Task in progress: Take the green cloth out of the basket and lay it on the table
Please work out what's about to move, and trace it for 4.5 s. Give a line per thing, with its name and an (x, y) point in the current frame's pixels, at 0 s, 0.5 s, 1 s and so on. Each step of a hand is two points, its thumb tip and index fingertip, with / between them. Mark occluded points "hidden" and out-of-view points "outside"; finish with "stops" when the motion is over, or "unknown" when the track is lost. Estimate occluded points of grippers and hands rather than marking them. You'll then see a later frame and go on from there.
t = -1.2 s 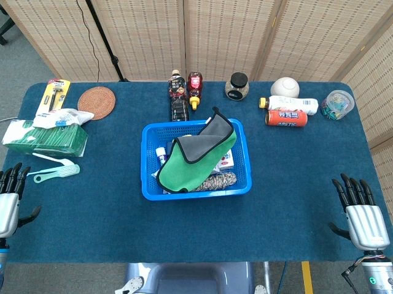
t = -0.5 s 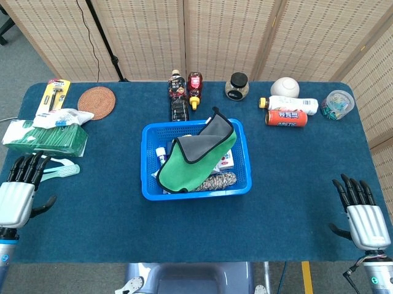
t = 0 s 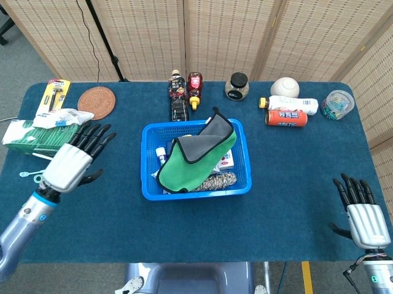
green and grey cloth: (195, 156) (195, 156) (196, 156) (193, 157) (185, 157) (143, 155) (100, 157) (92, 159) (111, 158) (112, 155)
left robot hand: (102, 170)/(115, 134) (153, 165)/(176, 134) (194, 162)/(217, 137) (207, 157)/(222, 141) (202, 149)/(207, 141) (138, 139)/(144, 129) (80, 136)/(87, 126) (79, 140)/(84, 131) (114, 142)/(120, 126) (104, 147)/(105, 116)
right robot hand: (329, 224)/(333, 179) (332, 222)/(336, 177) (338, 220)/(344, 175) (340, 220)/(348, 174) (338, 221)/(344, 175) (330, 224)/(334, 178) (323, 226)/(325, 181) stops

